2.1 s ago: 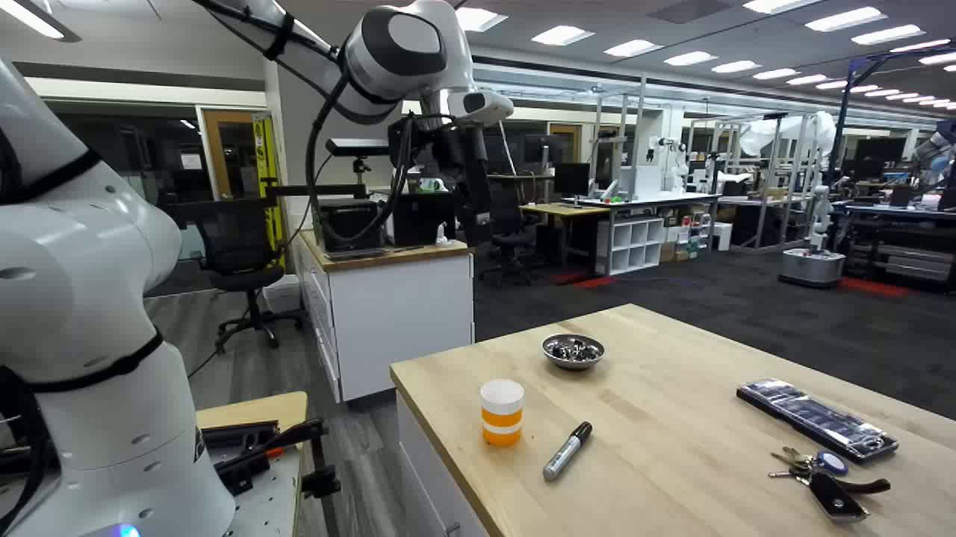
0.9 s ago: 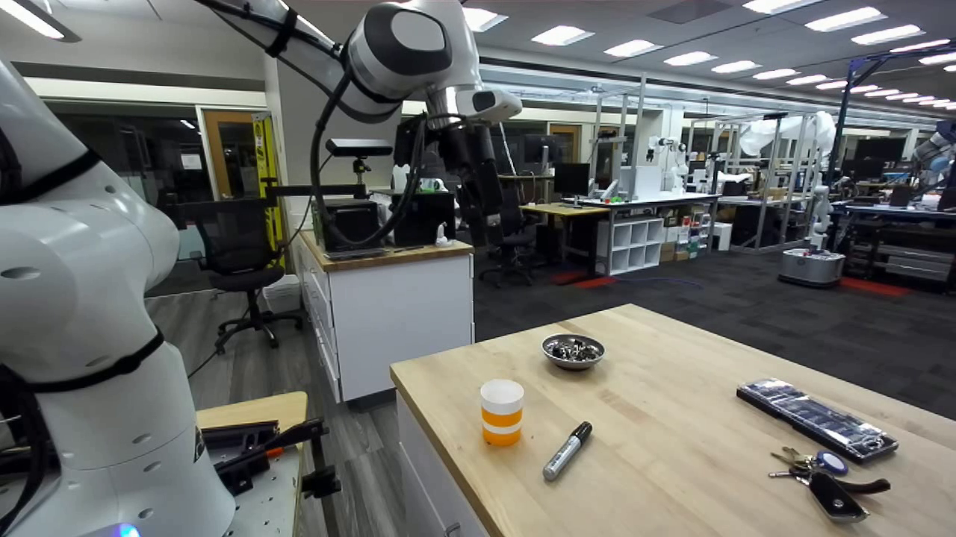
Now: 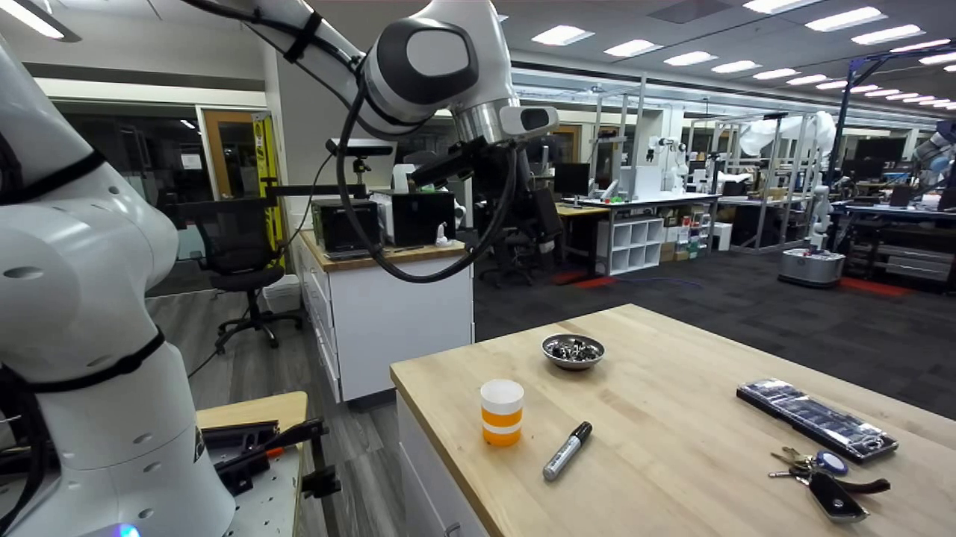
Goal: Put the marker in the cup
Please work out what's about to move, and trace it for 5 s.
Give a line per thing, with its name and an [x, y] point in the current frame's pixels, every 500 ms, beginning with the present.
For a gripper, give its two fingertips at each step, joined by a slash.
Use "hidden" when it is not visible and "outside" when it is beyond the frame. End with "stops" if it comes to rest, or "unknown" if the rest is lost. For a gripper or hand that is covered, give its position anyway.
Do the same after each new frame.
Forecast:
gripper: [547, 269]/[508, 268] [555, 303]/[506, 297] [560, 324]/[508, 314] [561, 324]/[509, 315] [576, 336]/[520, 330] [581, 362]/[525, 355] [582, 389]/[527, 379] [578, 420]/[524, 406] [578, 437]/[525, 422] [584, 451]/[532, 434] [586, 467]/[535, 446]

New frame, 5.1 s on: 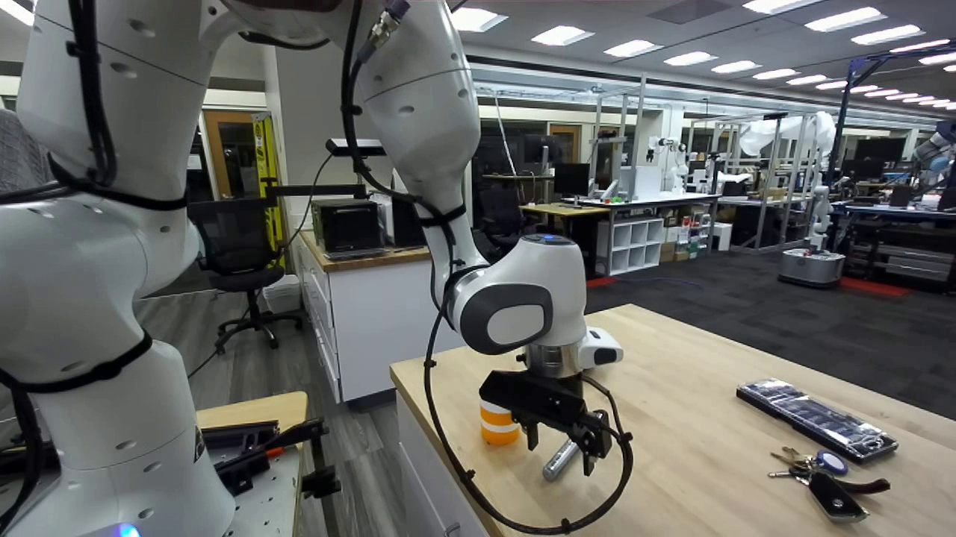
grey marker with black cap: [568, 450] [568, 451] [571, 452] [571, 448] [572, 418] [555, 393] [538, 368] [522, 350] [517, 350] [515, 356] [514, 361]
gripper: [586, 469]/[535, 447] [578, 475]/[534, 452] [579, 470]/[558, 458] [574, 465]/[562, 457] [576, 434]/[563, 427] [565, 405]/[550, 400] [542, 384]/[528, 380] [526, 362]/[511, 358] [521, 360]/[506, 356] [518, 369]/[504, 364] [516, 375]/[503, 370]

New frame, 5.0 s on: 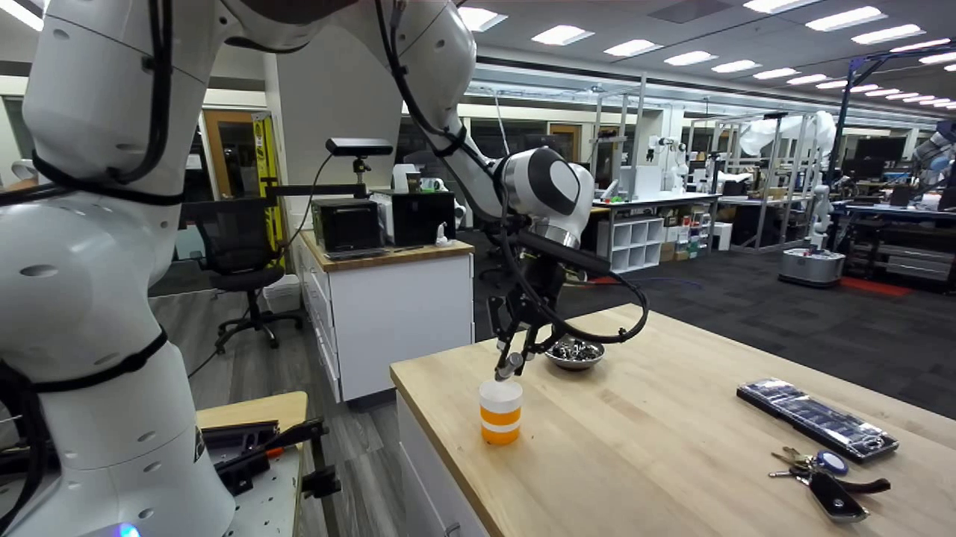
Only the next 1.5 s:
grey marker with black cap: [514, 361] [511, 372] [511, 377] [503, 396]

